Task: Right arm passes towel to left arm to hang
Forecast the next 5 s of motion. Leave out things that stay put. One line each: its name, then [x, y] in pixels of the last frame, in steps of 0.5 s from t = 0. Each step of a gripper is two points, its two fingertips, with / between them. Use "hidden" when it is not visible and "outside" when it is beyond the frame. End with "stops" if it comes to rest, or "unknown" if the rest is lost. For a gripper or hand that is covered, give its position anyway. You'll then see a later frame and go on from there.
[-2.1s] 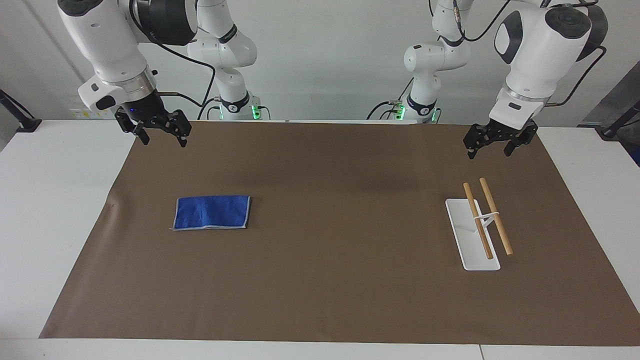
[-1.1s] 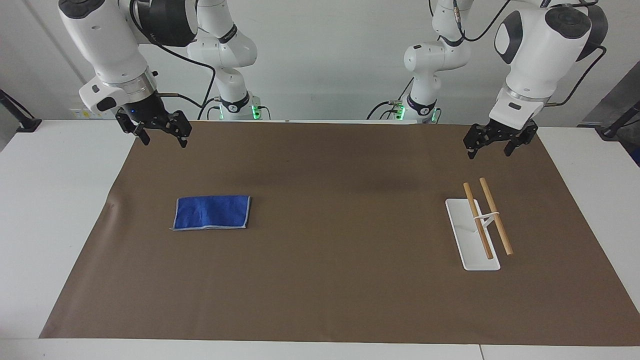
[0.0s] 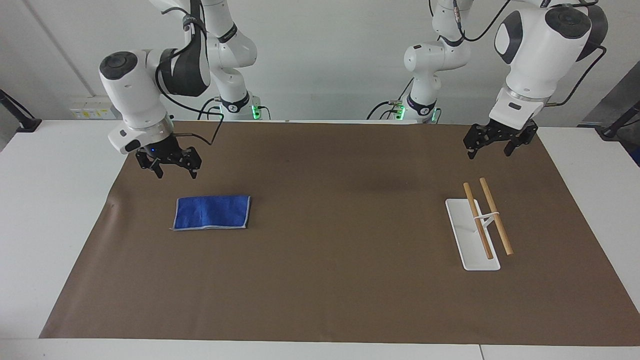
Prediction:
blue towel: [212, 212] [212, 212] [212, 212] [212, 212] [215, 214] [222, 216] [229, 212] [258, 209] [286, 206] [310, 200] [321, 197]
robot's right gripper: [161, 175]/[193, 176] [182, 202]/[210, 200] [187, 208]/[214, 206] [190, 210]/[215, 208] [205, 211]/[210, 211] [209, 207]/[210, 207] [220, 200]/[221, 200] [252, 197]/[253, 197] [284, 193]/[284, 193] [303, 189]/[303, 190] [312, 186]/[312, 187]

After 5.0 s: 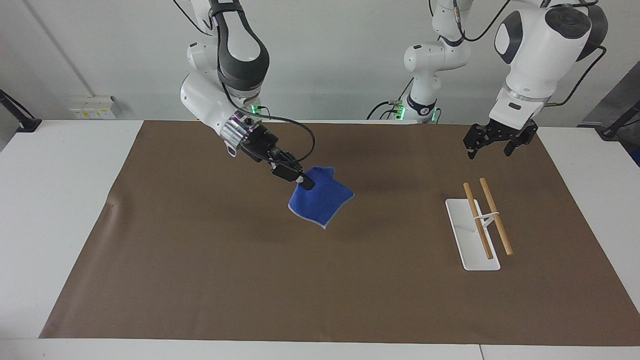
blue towel: [321, 197] [323, 196] [327, 194] [341, 190] [349, 186] [350, 187] [353, 190] [361, 197] [413, 220] [458, 231] [479, 234]
robot's left gripper: [473, 156]/[506, 153] [469, 155]/[503, 152] [432, 152]/[459, 150] [405, 175]/[405, 166] [384, 189]/[378, 179] [379, 198]/[374, 189] [375, 196]/[375, 196] [379, 197]/[379, 197] [420, 212]/[420, 212] [483, 229]/[483, 229] [500, 231]/[500, 231]
robot's right gripper: [312, 186]/[312, 187] [314, 185]/[314, 186] [316, 185]/[316, 185] [333, 181]/[333, 181] [340, 177]/[340, 178] [341, 177]/[341, 177] [340, 177]/[340, 178] [331, 182]/[328, 186] [294, 197]/[301, 194] [254, 216]/[273, 210] [214, 225]/[244, 217]

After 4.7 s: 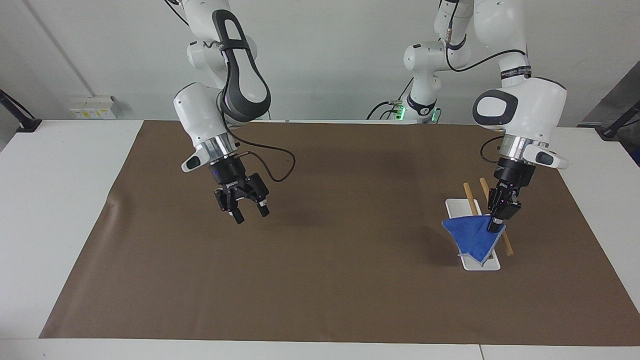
blue towel: [474, 236] [481, 233] [489, 230] [494, 227] [497, 225] [489, 222] [484, 222] stops
robot's left gripper: [493, 231]/[493, 230] [502, 229]/[502, 229] [518, 222]/[518, 222] [538, 220]/[537, 220] [534, 218]/[534, 217] [520, 212]/[520, 212] [519, 212]/[513, 204] [520, 211]/[514, 197] [539, 170]/[546, 155] [504, 140]/[529, 131] [508, 140]/[535, 135]
robot's right gripper: [243, 222]/[266, 215] [203, 223]/[234, 214] [172, 194]/[208, 192] [150, 149]/[186, 152] [147, 137]/[181, 141] stops

